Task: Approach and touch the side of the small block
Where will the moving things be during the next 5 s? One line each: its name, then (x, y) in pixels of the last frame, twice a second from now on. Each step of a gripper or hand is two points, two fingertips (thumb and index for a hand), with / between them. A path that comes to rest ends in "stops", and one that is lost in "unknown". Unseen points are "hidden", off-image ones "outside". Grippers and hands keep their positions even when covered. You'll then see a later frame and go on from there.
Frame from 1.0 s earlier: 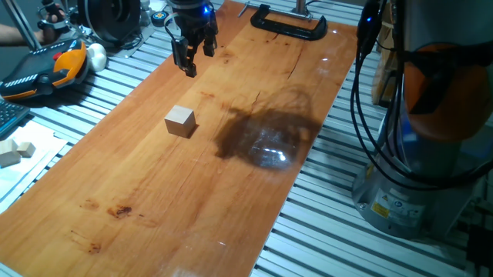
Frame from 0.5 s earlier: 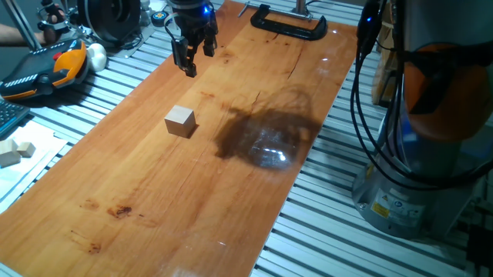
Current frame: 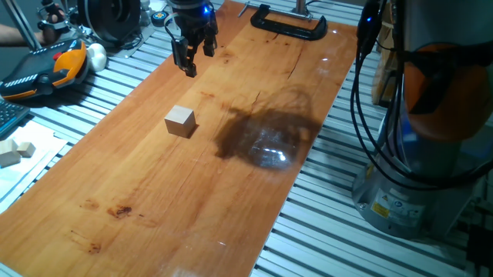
human hand: (55, 18)/(62, 13) (55, 18)/(62, 13) (55, 18)/(62, 12) (55, 18)/(62, 12) (54, 16)/(63, 12) (52, 12)/(62, 12) (40, 6)/(53, 12) (31, 4)/(41, 8) (25, 3)/(35, 8) (26, 8)/(36, 12) (28, 12)/(38, 17)
gripper: (192, 75)/(210, 55) (196, 75)/(207, 60) (202, 71)/(204, 67) (204, 68)/(204, 68) (204, 66)/(204, 66) (204, 67)/(204, 67) (203, 67)/(203, 67) (203, 67)/(203, 67) (203, 67)/(203, 67) (193, 73)/(193, 73) (188, 77)/(188, 77)

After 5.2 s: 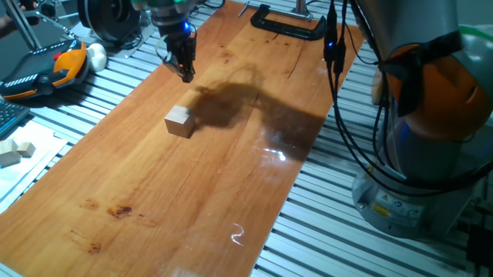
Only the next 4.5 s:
human hand: (29, 14)/(39, 18) (27, 12)/(38, 17) (24, 4)/(34, 8) (25, 7)/(35, 11) (27, 11)/(37, 15) (28, 15)/(38, 20) (28, 17)/(38, 22) (28, 18)/(38, 23) (28, 18)/(38, 24) (27, 14)/(38, 19)
gripper: (188, 79)/(188, 79) (187, 78)/(187, 78) (187, 78)/(187, 78) (185, 82)/(185, 82) (186, 93)/(186, 93) (186, 101)/(186, 101) (187, 106)/(187, 106) (187, 108)/(187, 108) (187, 109)/(187, 109) (188, 102)/(188, 102)

